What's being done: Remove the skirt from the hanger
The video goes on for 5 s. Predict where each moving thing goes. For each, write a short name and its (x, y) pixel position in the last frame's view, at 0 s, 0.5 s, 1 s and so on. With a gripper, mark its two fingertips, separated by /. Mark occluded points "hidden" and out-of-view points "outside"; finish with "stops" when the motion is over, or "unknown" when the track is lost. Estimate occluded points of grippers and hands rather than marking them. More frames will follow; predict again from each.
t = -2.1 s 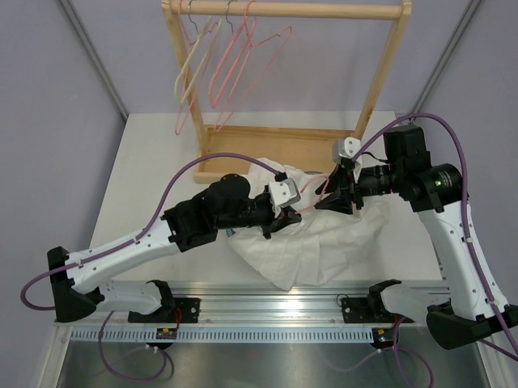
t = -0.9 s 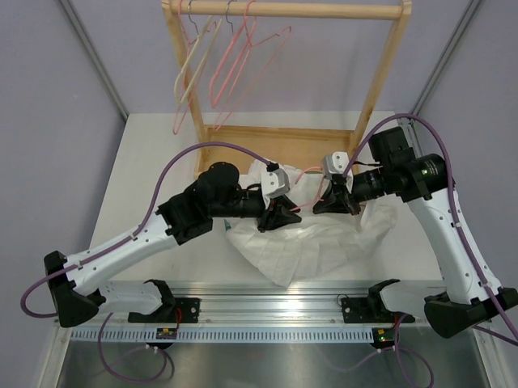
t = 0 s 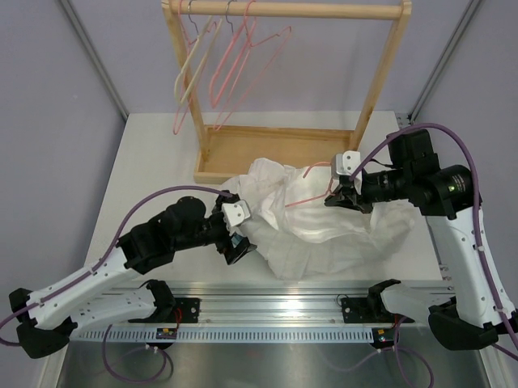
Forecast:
pink wire hanger: (329, 206) (334, 200) (336, 192) (337, 188) (337, 192) (334, 194) (330, 199) (327, 206) stops
robot's left gripper: (244, 214)/(257, 246) (231, 178)/(255, 196) (270, 176)/(297, 177) (283, 174)/(290, 175) (264, 168)/(264, 168) (258, 160)/(258, 161) (251, 182)/(252, 182) (245, 190)/(245, 190) (243, 181)/(244, 181) (253, 185)/(254, 185) (231, 192)/(245, 200)
robot's right gripper: (325, 202)/(325, 202) (335, 192)/(335, 192) (338, 184)/(338, 184) (340, 181)/(340, 181) (345, 190)/(345, 190) (342, 190)/(342, 190) (330, 194)/(330, 194) (324, 202)/(324, 202) (324, 214)/(324, 214) (333, 203)/(333, 203) (328, 210)/(328, 210)

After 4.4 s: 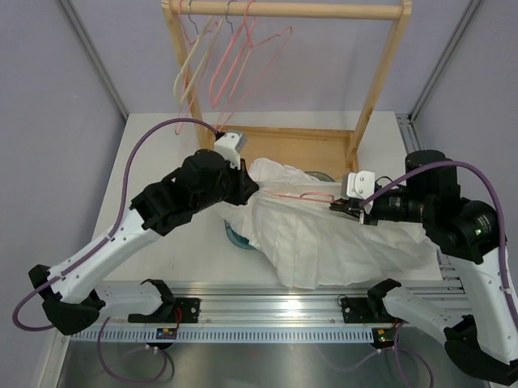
white pleated skirt: (325, 234) (325, 231) (325, 228) (324, 225) (325, 221) (328, 220) (329, 217) (330, 217) (328, 219) (329, 226) (328, 228)
pink wire hanger: (330, 207) (329, 206) (329, 205) (338, 210) (337, 202) (335, 194) (334, 185) (335, 181) (335, 185) (333, 190) (331, 192)
robot's left gripper: (253, 185)/(254, 185) (240, 194)/(243, 196) (218, 197)/(238, 222) (205, 183)/(231, 206) (233, 216)/(245, 247) (256, 219)/(257, 220) (238, 206)/(239, 206) (245, 213)/(246, 214) (227, 207)/(240, 223) (221, 180)/(236, 192) (244, 178)/(257, 182)
robot's right gripper: (332, 204)/(332, 204) (328, 209)/(328, 209) (327, 204)/(327, 204) (335, 205)/(335, 205) (335, 197)/(335, 197) (331, 194)/(331, 194) (332, 185)/(332, 185) (332, 185)/(332, 185) (334, 186)/(334, 186) (333, 192)/(333, 192) (331, 191)/(331, 191)

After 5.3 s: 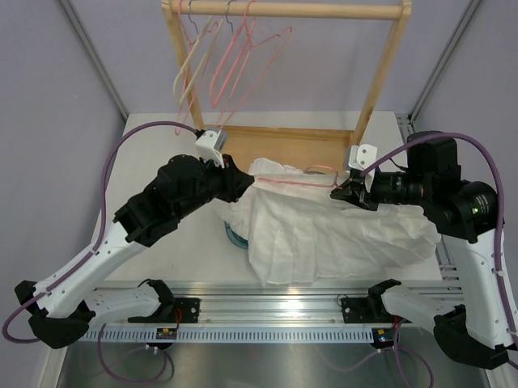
white pleated skirt: (327, 227) (326, 229) (324, 230) (324, 231) (298, 229) (282, 229) (279, 228) (275, 228) (273, 230) stops
pink wire hanger: (330, 192) (329, 195) (324, 196) (323, 202) (304, 205) (290, 208) (290, 209) (286, 211) (281, 170) (280, 137) (279, 127)
robot's left gripper: (250, 176)/(253, 177) (249, 177)/(249, 177) (244, 184)/(244, 184) (243, 191)/(243, 191) (236, 194)/(236, 194) (250, 191)/(251, 191) (234, 191)/(234, 192) (214, 182)/(214, 182) (227, 191)/(227, 191) (232, 199)/(233, 199) (241, 203)/(242, 204)
robot's right gripper: (332, 193)/(332, 193) (333, 196)/(333, 196) (328, 198)/(328, 198) (325, 204)/(325, 204) (318, 213)/(318, 213) (308, 208)/(308, 207) (313, 202)/(313, 202) (329, 222)/(329, 222) (321, 166)/(321, 166) (332, 150)/(332, 150) (329, 130)/(329, 130)

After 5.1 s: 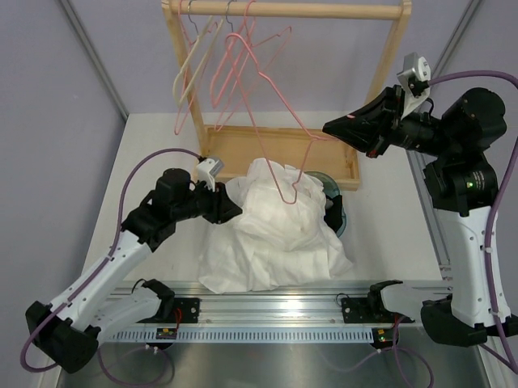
pink wire hanger: (277, 124) (298, 142) (313, 132) (327, 120) (342, 134) (347, 154) (355, 163) (331, 178) (311, 183) (294, 187) (287, 193)
robot's left gripper: (236, 206)/(242, 209) (202, 181)/(224, 203) (203, 162)/(226, 191) (224, 155)/(242, 193) (296, 153)/(302, 191) (317, 139)/(321, 174) (320, 158)/(320, 161) (306, 174)/(306, 174) (284, 188)/(284, 189) (266, 193)/(266, 194) (260, 203)/(260, 204)
robot's right gripper: (325, 126)/(325, 126) (338, 144)/(338, 144) (340, 129)/(340, 129) (368, 130)/(368, 130) (375, 154)/(375, 154) (367, 164)/(367, 164) (362, 176)/(362, 176) (350, 173)/(350, 169) (338, 195)/(347, 154) (335, 211)/(343, 174) (332, 201)/(332, 166)

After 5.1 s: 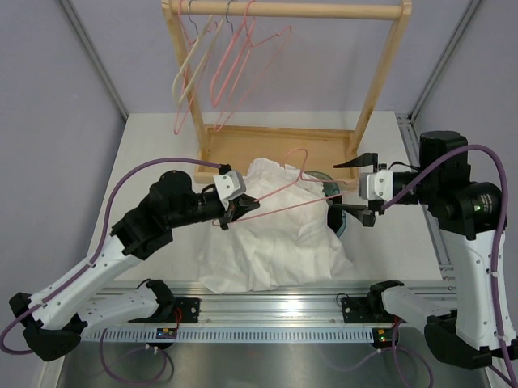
white pleated skirt: (272, 232) (272, 232) (272, 232) (272, 232) (272, 232) (272, 232) (272, 232) (272, 232) (273, 232) (276, 230) (280, 221)
pink wire hanger: (287, 196) (287, 197) (288, 192) (333, 162) (351, 96) (369, 63) (347, 75) (352, 72) (344, 73) stops
robot's left gripper: (260, 204)/(260, 204) (259, 206)/(259, 206) (257, 194)/(258, 196) (229, 155)/(252, 185) (190, 186)/(216, 209) (183, 204)/(209, 219) (191, 212)/(216, 223) (205, 211)/(229, 228) (217, 207)/(236, 231) (242, 209)/(247, 218) (260, 200)/(260, 200)
robot's right gripper: (334, 203)/(333, 167) (333, 206)/(334, 182) (336, 194)/(336, 194) (362, 191)/(362, 191) (363, 137)/(363, 137) (368, 91)/(368, 91) (353, 106)/(353, 106) (339, 118)/(365, 103) (339, 190)/(356, 157) (330, 248)/(336, 214) (332, 248)/(345, 216)

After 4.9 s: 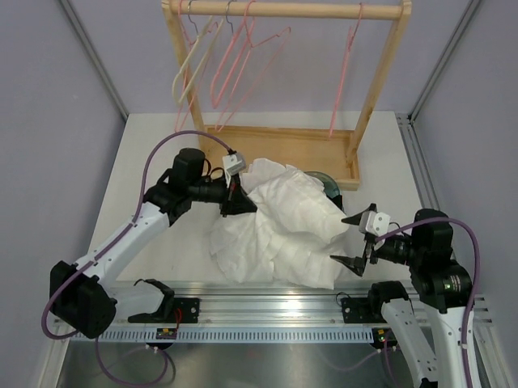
white pleated skirt: (280, 227) (277, 177) (240, 140) (272, 167) (308, 196) (291, 210) (285, 211) (279, 209) (275, 207) stops
robot's left gripper: (258, 207)/(258, 208) (255, 124)/(255, 124) (239, 91)/(240, 91) (307, 135)/(307, 135) (331, 171)/(331, 172) (279, 223)/(279, 223) (263, 186)/(263, 186) (243, 208)/(244, 207) (235, 207)/(251, 198) (208, 192)/(230, 196) (178, 203)/(206, 216)
robot's right gripper: (331, 254)/(341, 220) (368, 197)/(401, 188) (373, 193)/(408, 188) (377, 192)/(412, 188) (379, 191)/(415, 189) (380, 191)/(416, 188) (383, 190)/(419, 189) (384, 190)/(420, 189) (385, 190)/(421, 189) (374, 193)/(407, 189) (375, 187)/(407, 186)

